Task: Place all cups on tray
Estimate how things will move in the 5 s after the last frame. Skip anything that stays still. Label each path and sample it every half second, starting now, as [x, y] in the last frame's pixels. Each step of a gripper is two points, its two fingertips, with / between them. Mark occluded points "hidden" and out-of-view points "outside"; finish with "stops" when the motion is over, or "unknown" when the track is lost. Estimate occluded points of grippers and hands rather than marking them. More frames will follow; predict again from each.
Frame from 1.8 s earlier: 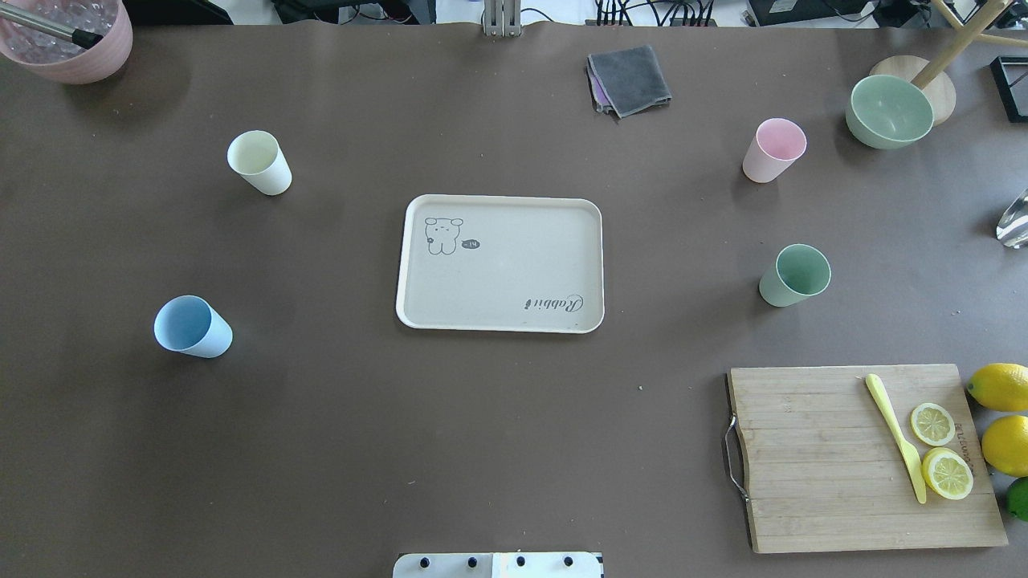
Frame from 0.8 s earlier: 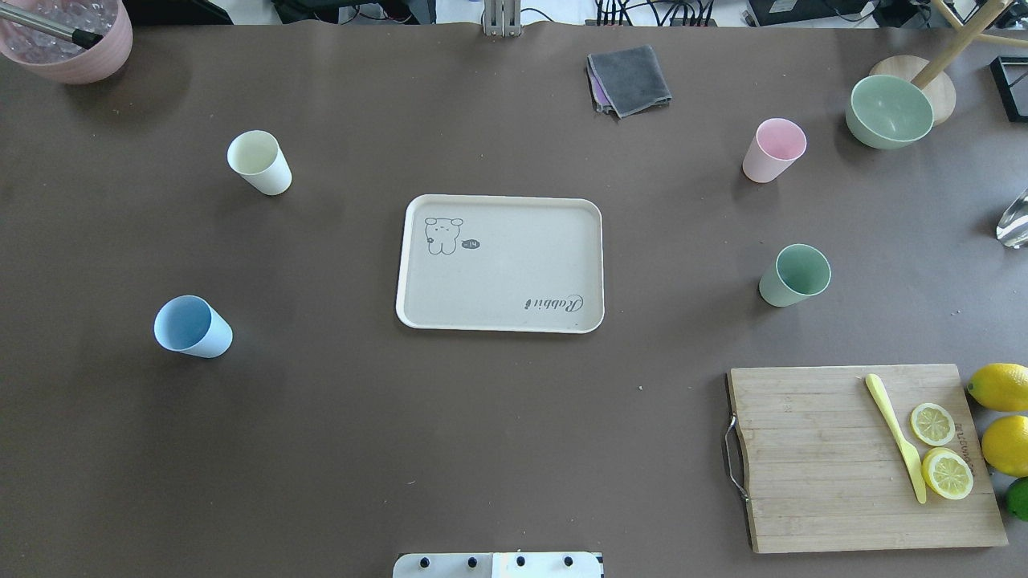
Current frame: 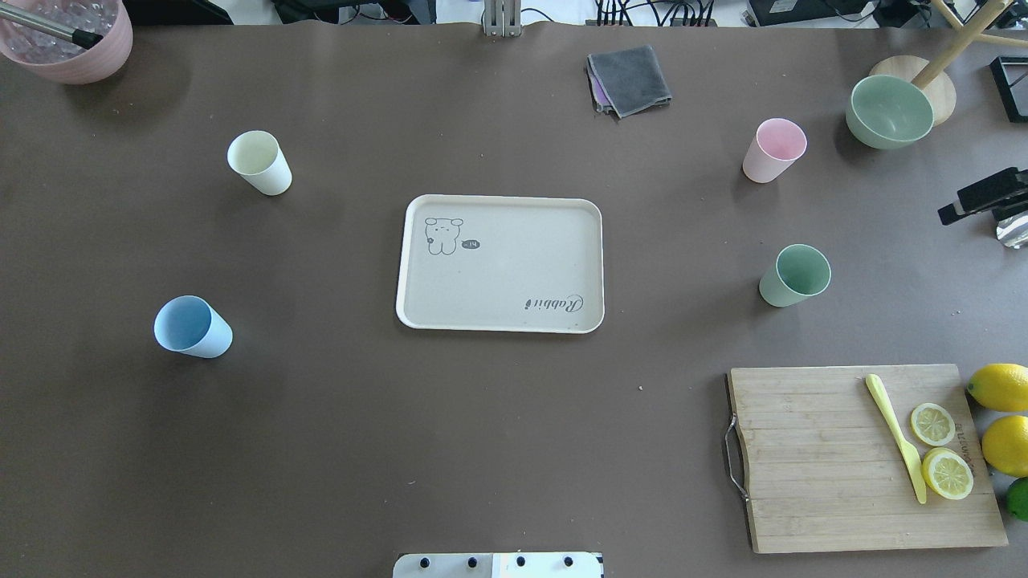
green cup: [795, 275] [795, 275] [795, 275] [797, 276] [767, 274] [683, 267] [598, 261] [584, 262] stops
blue cup: [193, 326] [193, 326] [193, 326] [193, 326] [193, 326] [193, 326] [193, 326] [212, 318] [234, 308] [256, 299] [367, 244]
robot's left gripper: outside outside outside outside outside [1, 219]/[64, 216] [81, 273]/[144, 272] [125, 309]/[187, 310] [153, 333]/[194, 334] [228, 306]/[230, 306] [352, 232]/[353, 232]
robot's right gripper: [947, 214]/[998, 209] [848, 237]/[900, 233] [811, 263]/[855, 258] [808, 273]/[838, 270] [802, 261]/[804, 261] [699, 225]/[701, 225] [612, 254]/[614, 254] [592, 261]/[606, 262] [574, 235]/[623, 242] [589, 207]/[647, 219] [664, 172]/[721, 183]

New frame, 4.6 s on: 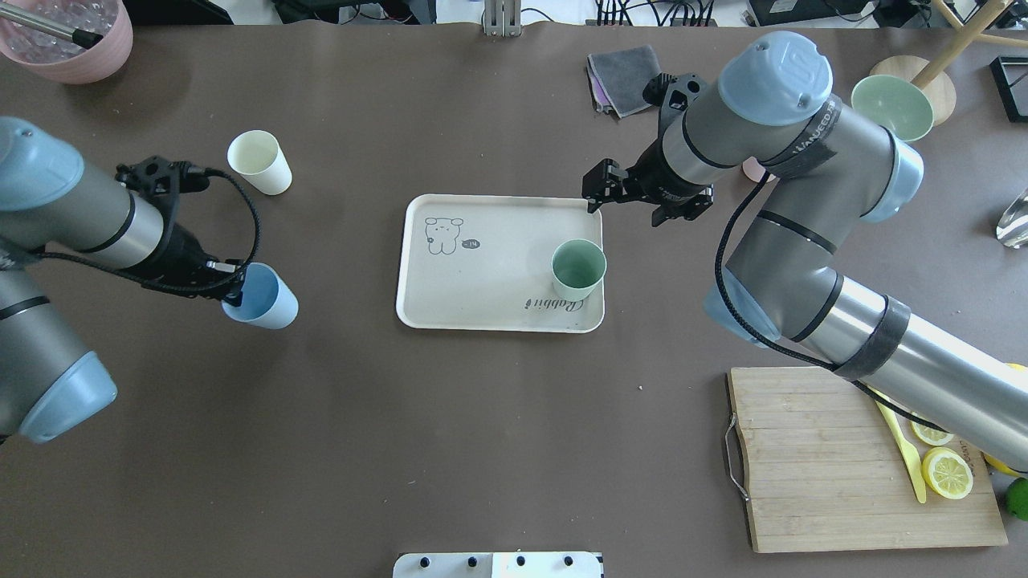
blue cup: [260, 297] [396, 229] [444, 238] [463, 248] stops
pink cup: [774, 149] [774, 149] [774, 149] [774, 149] [774, 149] [774, 149] [721, 135] [660, 139] [586, 183] [554, 210] [553, 214]
robot's left gripper: [252, 287]/[254, 287] [374, 226]/[376, 226] [423, 240]/[425, 240] [443, 255]/[450, 254] [425, 260]/[482, 251] [419, 248]/[479, 239] [319, 193]/[382, 189] [171, 122]/[233, 127] [142, 109]/[201, 115] [169, 130]/[227, 133] [202, 160]/[248, 163]
robot's right gripper: [598, 199]/[656, 211] [685, 165]/[742, 176] [767, 140]/[823, 148] [800, 136]/[853, 144] [789, 140]/[838, 150] [787, 148]/[821, 155] [776, 145]/[779, 146] [673, 138]/[675, 139] [586, 194]/[588, 195] [564, 211]/[583, 217] [551, 184]/[605, 204]

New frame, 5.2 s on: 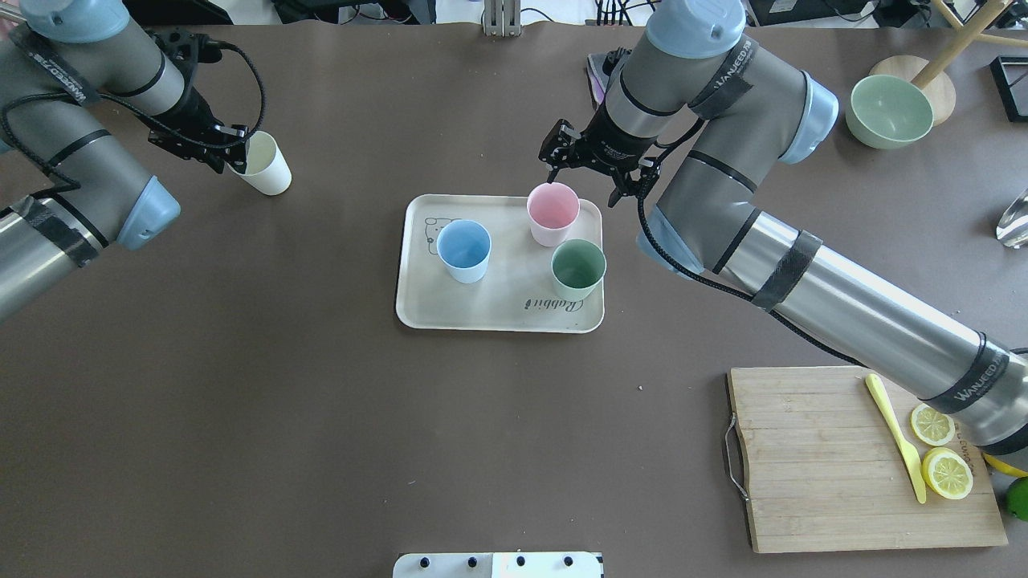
cream cup: [260, 162] [300, 150] [343, 151] [389, 179] [435, 208] [443, 214] stops
robot's left gripper: [216, 167]/[247, 169] [262, 154]/[264, 154] [362, 160]/[364, 159] [420, 205]/[422, 205] [397, 194]/[425, 193] [287, 162]/[347, 162] [111, 111]/[177, 128] outside/[28, 127] outside outside outside
robot's right gripper: [554, 176]/[609, 197] [565, 159]/[619, 181] [600, 146]/[655, 169] [625, 149]/[680, 171] [634, 153]/[689, 175] [685, 144]/[741, 166] [829, 147]/[886, 157] [982, 157]/outside [1026, 169]/outside [1018, 173]/outside [1016, 170]/outside

